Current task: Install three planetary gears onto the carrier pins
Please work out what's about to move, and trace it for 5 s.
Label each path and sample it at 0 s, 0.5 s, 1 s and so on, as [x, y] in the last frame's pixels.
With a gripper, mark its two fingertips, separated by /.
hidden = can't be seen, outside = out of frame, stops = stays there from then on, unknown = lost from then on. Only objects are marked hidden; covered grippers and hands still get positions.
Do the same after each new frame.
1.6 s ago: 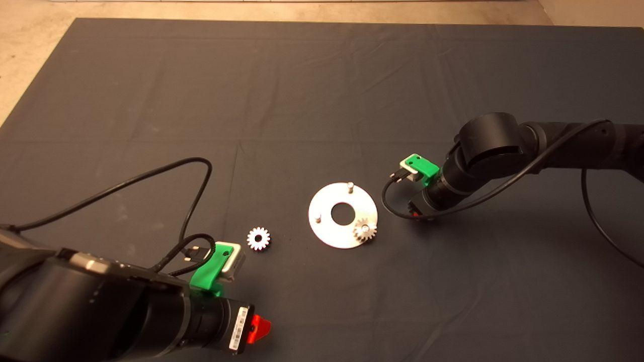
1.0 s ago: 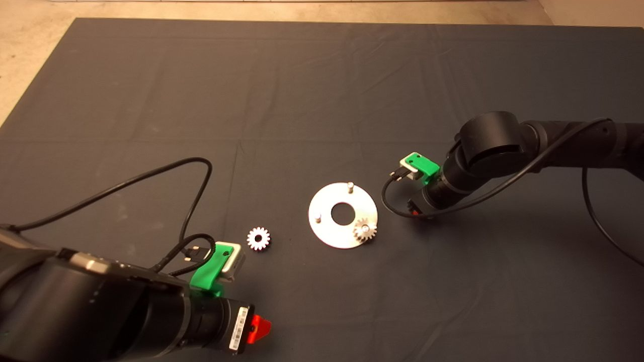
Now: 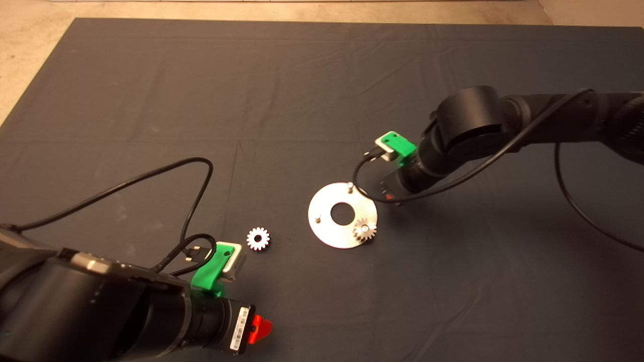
robot's right gripper: [395, 195]/[406, 189] [367, 196]/[378, 189] [361, 187]/[371, 181] [352, 189]/[362, 183] [352, 193]/[362, 186] [348, 187]/[358, 181] [346, 189]/[356, 182] [346, 191]/[356, 184] [346, 192]/[357, 185] [351, 192]/[361, 185] [353, 193]/[364, 187]

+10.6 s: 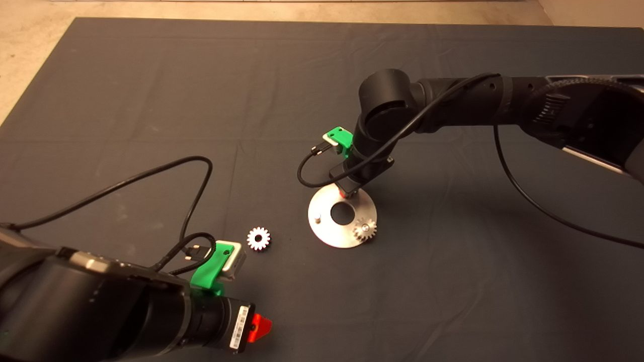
robot's left gripper: [217, 317]/[264, 325] [217, 317]/[264, 325] [217, 317]/[263, 325] [218, 283]/[263, 299] [227, 256]/[264, 284] [235, 224]/[270, 250] [236, 230]/[269, 256] [239, 226]/[272, 251] [238, 227]/[271, 250] [242, 227]/[274, 249] [242, 232]/[274, 253]
robot's right gripper: [345, 194]/[362, 183] [342, 194]/[362, 180] [376, 134]/[403, 118] [511, 225]/[546, 212] [552, 248]/[591, 239] [556, 249]/[596, 241] stops

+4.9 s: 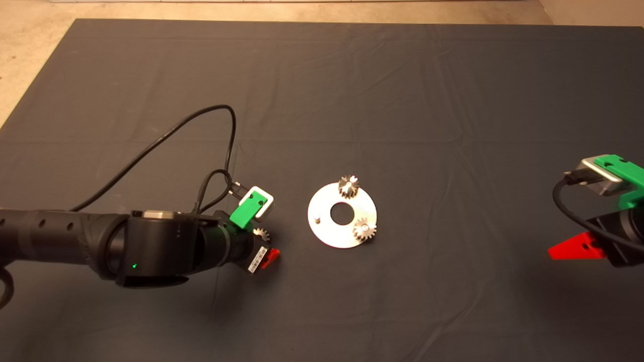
small silver gear: [259, 239] [259, 239] [259, 239] [259, 239] [259, 239] [259, 239] [260, 239] [260, 241] [267, 233] [284, 229] [295, 230]
robot's left gripper: [242, 229]/[274, 250] [245, 233]/[275, 253] [247, 234]/[274, 252] [248, 235]/[271, 250] [248, 236]/[267, 249] [251, 237]/[265, 247] [252, 238]/[265, 247] [252, 238]/[263, 246] [252, 238]/[264, 248] [274, 223]/[285, 235] [287, 230]/[297, 242]
robot's right gripper: [556, 253]/[596, 244] [556, 253]/[596, 244] [556, 254]/[596, 245] [556, 255]/[596, 245] [556, 255]/[596, 245] [554, 266]/[593, 256] [543, 291]/[579, 280] [521, 299]/[553, 287] stops

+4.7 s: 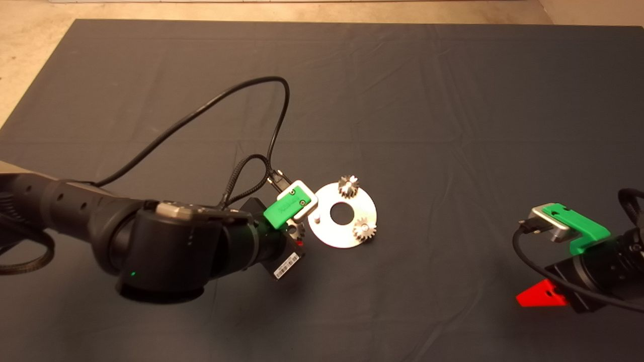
small silver gear: [294, 230] [296, 230] [305, 223] [311, 216] [315, 214] stops
robot's left gripper: [284, 228]/[295, 239] [288, 229]/[298, 241] [295, 222]/[305, 233] [302, 215]/[312, 225] [304, 212]/[314, 222] [309, 213]/[320, 223] [315, 215]/[325, 225] [317, 214]/[327, 224] [318, 212]/[328, 222] [317, 211]/[328, 221] [310, 213]/[320, 222]
robot's right gripper: [523, 298]/[555, 286] [524, 297]/[556, 285] [524, 297]/[557, 285] [524, 297]/[557, 285] [525, 297]/[557, 285] [526, 297]/[559, 285] [528, 297]/[561, 285] [528, 297]/[561, 285] [530, 296]/[564, 284] [532, 289]/[566, 278] [533, 286]/[567, 276]

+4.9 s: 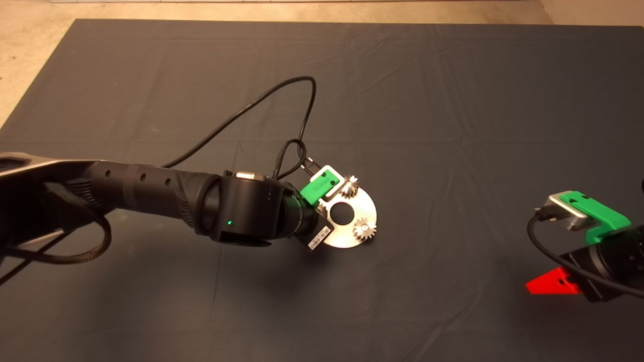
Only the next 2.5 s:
robot's left gripper: [310, 213]/[320, 222] [311, 217]/[321, 226] [311, 217]/[321, 227] [310, 216]/[322, 228] [310, 215]/[325, 230] [285, 222]/[305, 236]
robot's right gripper: [533, 286]/[567, 275] [536, 287]/[571, 276] [539, 285]/[574, 275] [541, 285]/[576, 275] [540, 285]/[576, 275] [484, 282]/[517, 266]

